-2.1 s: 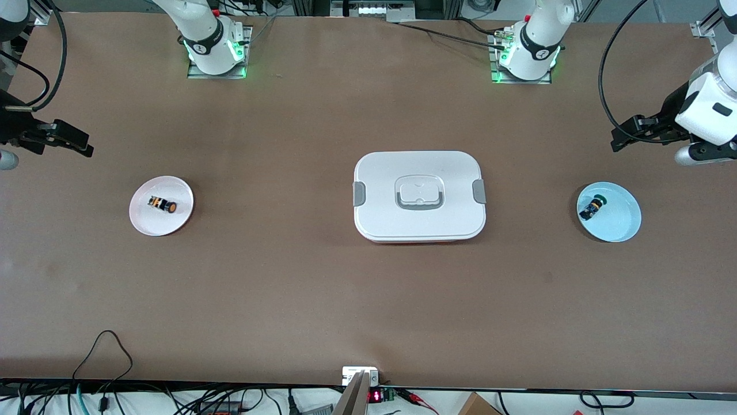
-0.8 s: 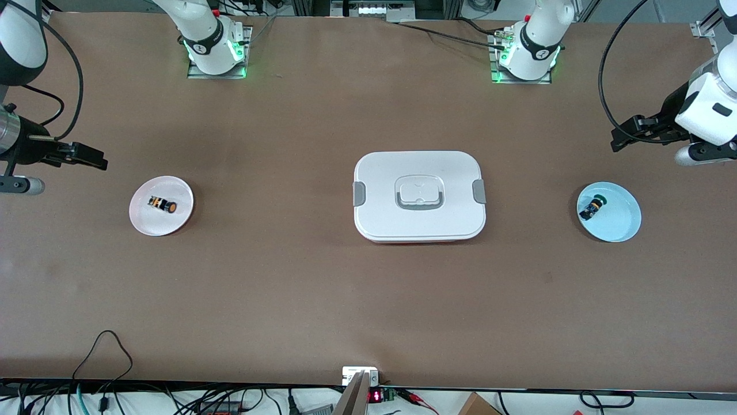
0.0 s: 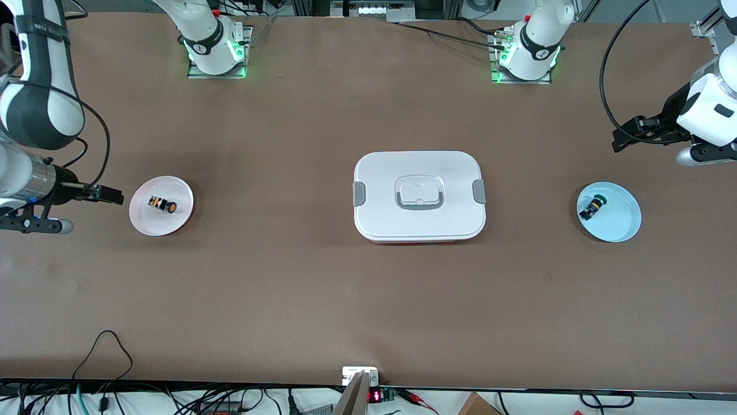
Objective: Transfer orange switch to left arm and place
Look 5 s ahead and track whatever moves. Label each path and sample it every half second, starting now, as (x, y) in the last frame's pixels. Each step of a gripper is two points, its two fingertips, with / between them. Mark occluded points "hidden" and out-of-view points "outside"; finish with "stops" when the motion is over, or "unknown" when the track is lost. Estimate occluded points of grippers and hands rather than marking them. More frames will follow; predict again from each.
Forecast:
robot's right gripper: (83, 197)/(120, 201) (113, 199)/(145, 203) (132, 203)/(162, 207) (139, 202)/(168, 207) (141, 198)/(169, 204) (144, 198)/(171, 205) (145, 201)/(172, 209) (151, 200)/(174, 207) (155, 200)/(175, 205) (147, 200)/(170, 203) (145, 207)/(173, 205)

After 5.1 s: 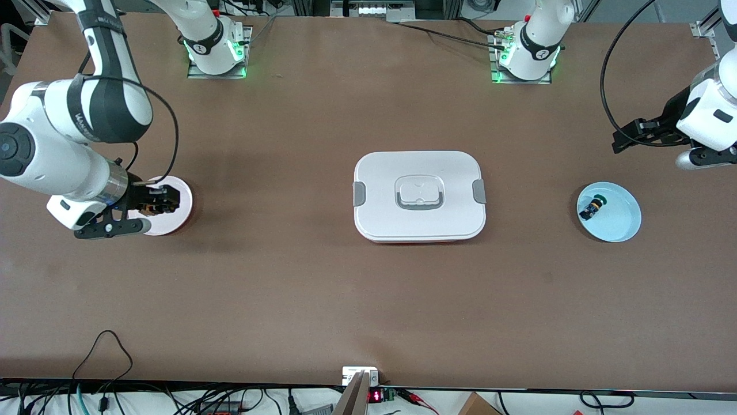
orange and black switch: (166, 199) (194, 181) (259, 158) (328, 142) (363, 153) (382, 146) (397, 140) (402, 137) stops
robot's left gripper: (615, 149)/(660, 143) (606, 137)/(647, 132) (615, 136)/(619, 134) (575, 156)/(562, 150) (491, 183)/(485, 170) (453, 189)/(449, 169) (429, 167)/(429, 152) (412, 150)/(414, 147) (407, 146)/(410, 148) (401, 146)/(404, 147) (399, 146)/(401, 147)
robot's right gripper: (147, 207)/(175, 204) (182, 197)/(210, 182) (262, 173)/(285, 145) (328, 164)/(342, 128) (370, 174)/(377, 136) (404, 162)/(407, 122) (409, 161)/(412, 121) (412, 162)/(415, 122) stops

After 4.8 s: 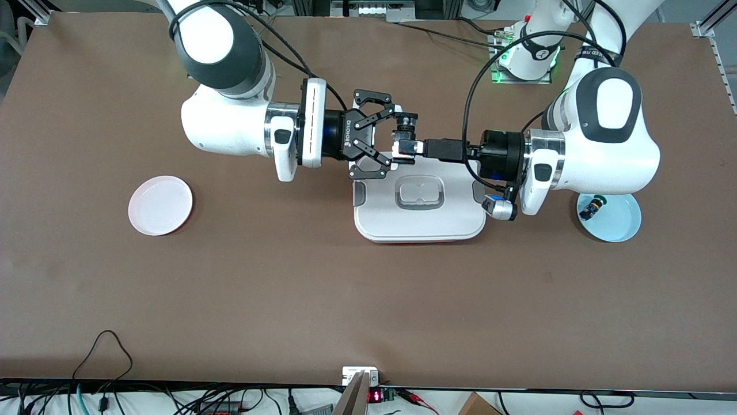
orange and black switch: (405, 136) (405, 136) (406, 136) (438, 141) (490, 146) (541, 150) (592, 160) (611, 180) (619, 198) (620, 206) (622, 211)
robot's left gripper: (399, 146)/(401, 147) (400, 146)/(401, 147) (400, 145)/(402, 146) (431, 150)/(433, 151) (484, 152)/(489, 153) (533, 157)/(542, 157) (586, 163)/(599, 164) (601, 185)/(614, 186) (613, 203)/(625, 206) (617, 211)/(628, 215) (620, 215)/(631, 219)
robot's right gripper: (415, 160)/(418, 120) (415, 160)/(418, 120) (411, 166)/(415, 113) (398, 178)/(404, 125) (335, 198)/(342, 149) (262, 200)/(262, 153) (248, 190)/(250, 152) (229, 188)/(242, 164) (187, 185)/(212, 165) (116, 164)/(150, 149) (66, 177)/(109, 167)

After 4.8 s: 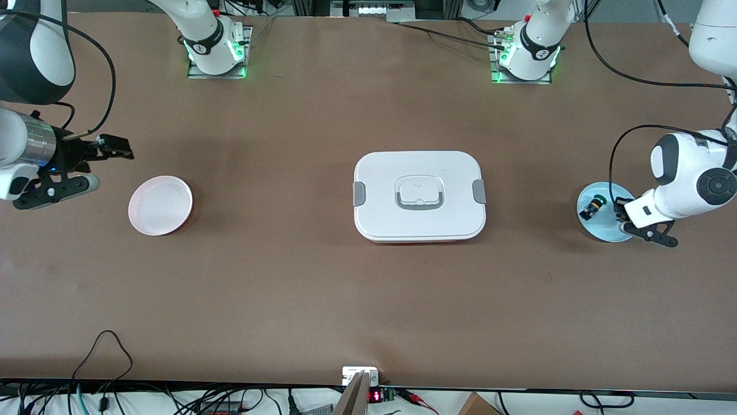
robot's left gripper: (620, 214)/(631, 218) (619, 215)/(630, 219) (616, 216)/(640, 225) (638, 214)/(674, 227) (651, 208)/(692, 222) (658, 186)/(704, 201) (657, 169)/(707, 184) (642, 156)/(688, 165) (636, 157)/(680, 161) (629, 154)/(672, 155) (631, 151)/(674, 152)
robot's right gripper: (87, 169)/(127, 157) (54, 173)/(96, 175) (64, 177)/(107, 180) (66, 171)/(109, 174) (61, 179)/(105, 182) (50, 173)/(95, 175) (46, 170)/(92, 172) (51, 164)/(96, 166) stops

